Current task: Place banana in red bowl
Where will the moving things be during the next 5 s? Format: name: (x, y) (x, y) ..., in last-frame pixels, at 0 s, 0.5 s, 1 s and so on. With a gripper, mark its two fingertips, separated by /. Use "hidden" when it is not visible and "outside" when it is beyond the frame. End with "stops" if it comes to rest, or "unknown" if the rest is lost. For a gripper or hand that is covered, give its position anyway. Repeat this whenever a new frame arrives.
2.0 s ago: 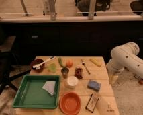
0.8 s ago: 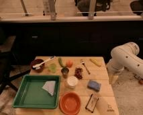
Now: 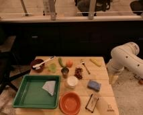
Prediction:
robot's right gripper: (110, 84)/(106, 68) (111, 85)/(107, 69) (110, 82)/(107, 67) (103, 73)/(103, 59) (98, 69)/(102, 57) (98, 69)/(102, 57) (99, 68)/(107, 59) (95, 63)/(103, 55) (94, 65)/(101, 57) (95, 67)/(101, 59) (95, 66)/(101, 59)

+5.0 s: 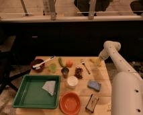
yellow banana: (95, 62) (95, 62) (95, 62) (95, 62) (95, 62) (95, 62) (96, 62) (95, 62) (95, 61) (94, 60) (92, 60)
robot's right gripper: (95, 66)/(101, 59) (94, 66)/(100, 59) (94, 67)/(100, 60) (94, 67)/(101, 60) (94, 67)/(101, 60) (95, 67)/(101, 61) (97, 65)/(99, 63) (98, 64)/(99, 64) (98, 63)/(99, 63) (97, 62)/(97, 62) (95, 62)/(95, 61)

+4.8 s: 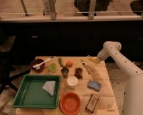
yellow banana: (93, 60) (90, 60) (89, 63) (88, 65) (86, 70) (84, 75) (82, 81) (79, 89) (76, 97) (74, 101) (72, 102)
robot's right gripper: (96, 62)/(96, 62) (94, 62)/(94, 62) (92, 64)/(93, 63) (92, 65)/(92, 65) (92, 65)/(92, 65) (88, 70)/(88, 69) (85, 78)/(85, 77) (82, 85)/(82, 84) (80, 90)/(79, 89) (78, 96)/(77, 95) (76, 96)/(75, 95)

